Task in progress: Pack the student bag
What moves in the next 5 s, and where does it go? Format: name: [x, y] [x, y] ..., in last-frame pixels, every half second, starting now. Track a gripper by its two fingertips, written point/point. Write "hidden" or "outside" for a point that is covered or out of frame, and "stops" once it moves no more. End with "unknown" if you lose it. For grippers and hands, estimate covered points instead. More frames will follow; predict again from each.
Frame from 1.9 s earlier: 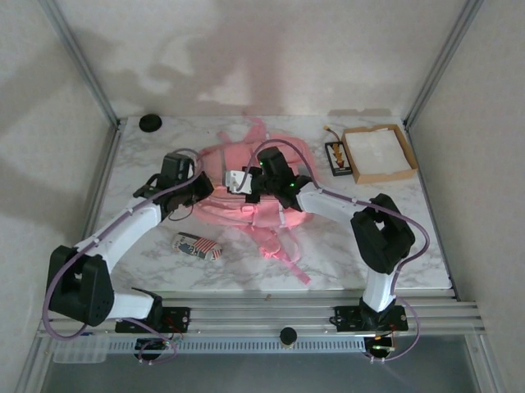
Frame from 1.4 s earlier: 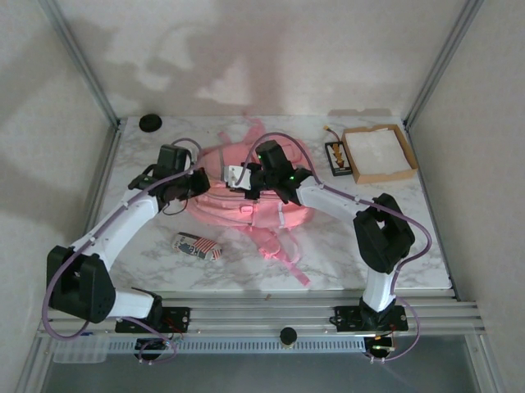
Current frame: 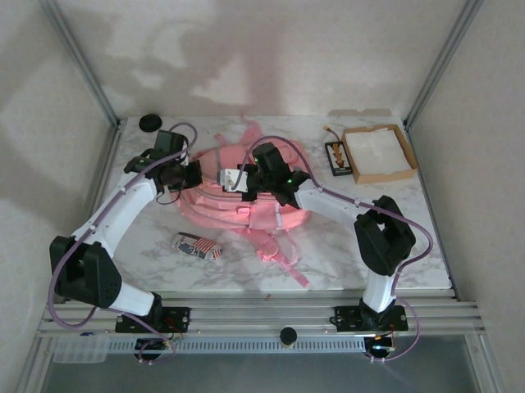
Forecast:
pink backpack: [246, 183] [248, 184] [253, 183] [240, 172] [252, 164] [256, 164] [255, 168] [255, 170] [260, 169] stops
robot's left gripper: [195, 177]/[195, 177] [197, 171]/[197, 171] [198, 161]/[198, 161] [184, 159]/[184, 159] [205, 175]/[205, 175] [261, 195]/[261, 195] [260, 195]/[260, 195] [259, 195]/[259, 195] [223, 189]/[223, 189] [205, 197]/[215, 192] [159, 200]/[170, 189]
robot's right gripper: [226, 186]/[226, 185] [226, 184]/[226, 184] [230, 194]/[232, 178] [231, 202]/[251, 191] [260, 173]/[280, 183] [276, 170]/[292, 184] [264, 183]/[270, 191] [266, 182]/[266, 183] [279, 180]/[279, 180] [272, 181]/[288, 186] [206, 254]/[223, 235]

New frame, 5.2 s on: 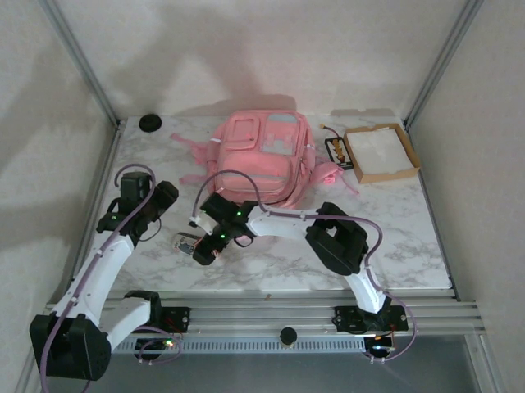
flag-print pencil case: [197, 246] [198, 247] [241, 210] [324, 188] [325, 187] [322, 190] [308, 195] [290, 184] [278, 185] [277, 184] [274, 183]
black card with gold bookmark: [339, 154] [339, 154] [339, 154] [339, 154] [339, 154] [339, 153] [340, 149] [343, 141] stops
robot's left gripper: [159, 202]/[170, 190] [154, 190]/[170, 178] [184, 156]/[200, 154] [257, 180]/[265, 194] [257, 183]/[262, 196] [262, 177]/[263, 178] [270, 165]/[270, 165] [283, 160]/[283, 160] stops
robot's right gripper: [199, 258]/[214, 238] [203, 258]/[209, 245] [246, 226]/[257, 216] [317, 195]/[330, 198] [318, 194]/[330, 198] [318, 196]/[330, 199] [299, 209]/[311, 211] [286, 189]/[300, 189] [280, 192]/[294, 198] [273, 192]/[284, 202] [272, 188]/[279, 196]

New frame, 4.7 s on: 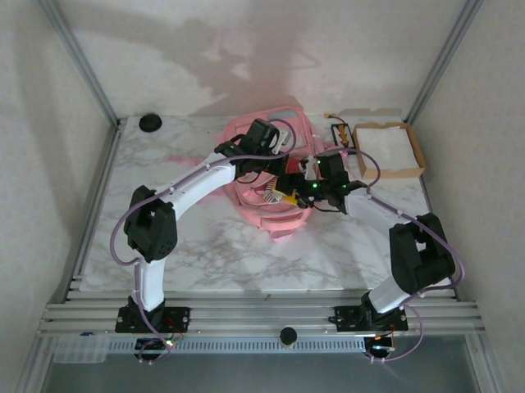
flag-print pencil case: [276, 183] [272, 183] [269, 178] [275, 167] [275, 164] [280, 168] hidden hidden hidden hidden hidden
robot's left gripper: [285, 163]/[285, 163] [284, 162]/[284, 162] [282, 161]/[282, 161] [286, 158]/[286, 158] [289, 154]/[289, 154] [297, 156]/[297, 156] [282, 167]/[291, 164] [242, 166]/[249, 160] [242, 168]/[249, 162] [241, 170]/[248, 164] [243, 173]/[248, 165]
robot's right gripper: [273, 189]/[282, 197] [270, 185]/[277, 193] [270, 182]/[272, 185] [282, 171]/[284, 174] [278, 159]/[283, 170] [293, 164]/[297, 171] [306, 172]/[312, 180] [264, 203]/[276, 207] [264, 202]/[272, 205] [264, 199]/[266, 199] [263, 194]/[263, 194]

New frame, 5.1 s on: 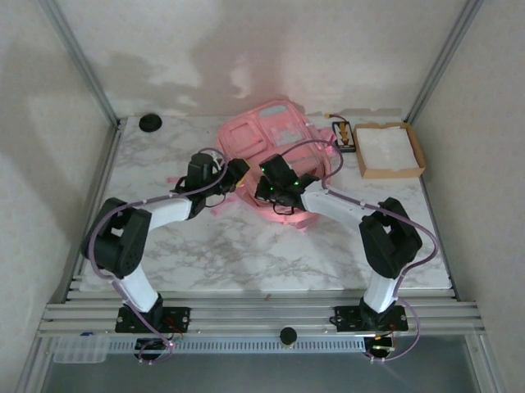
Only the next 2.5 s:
pink backpack: [276, 160] [276, 160] [266, 161] [261, 159] [255, 156] [250, 153]
robot's left gripper: [245, 175]/[250, 167] [258, 177]/[258, 177] [234, 173]/[234, 173] [220, 165]/[220, 165] [151, 168]/[173, 153] [135, 205]/[162, 194]
robot's right gripper: [264, 192]/[264, 192] [269, 195]/[270, 195] [306, 180]/[306, 180] [293, 163]/[295, 163] [352, 168]/[380, 174] [346, 194]/[373, 195]

